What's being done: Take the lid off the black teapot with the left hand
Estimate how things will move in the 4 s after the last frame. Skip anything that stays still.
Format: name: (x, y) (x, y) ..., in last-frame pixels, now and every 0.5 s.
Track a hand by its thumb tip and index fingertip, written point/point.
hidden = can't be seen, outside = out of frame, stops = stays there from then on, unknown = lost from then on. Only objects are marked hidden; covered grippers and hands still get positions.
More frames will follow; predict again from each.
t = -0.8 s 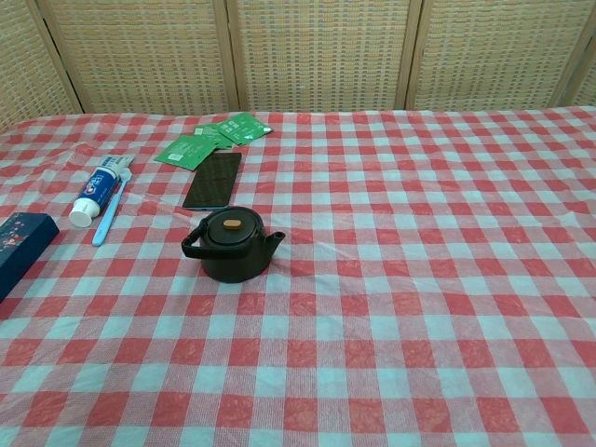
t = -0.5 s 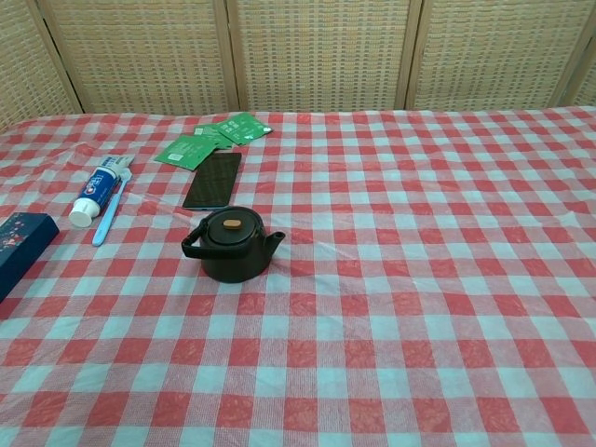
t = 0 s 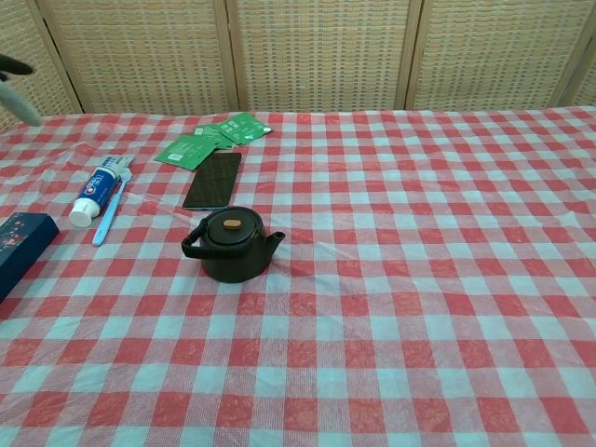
black teapot lid with wooden knob: (231, 227) (231, 227) (231, 227) (231, 227) (231, 227) (230, 206) (192, 186) (157, 210) (148, 238)
left robot hand: (0, 172)/(39, 123) (174, 176)/(197, 156) (205, 205)/(222, 187) (231, 229)/(242, 214) (234, 231)/(239, 222) (234, 205)/(236, 196) (194, 183)/(196, 173) (158, 207)/(161, 198) (149, 235)/(152, 226)

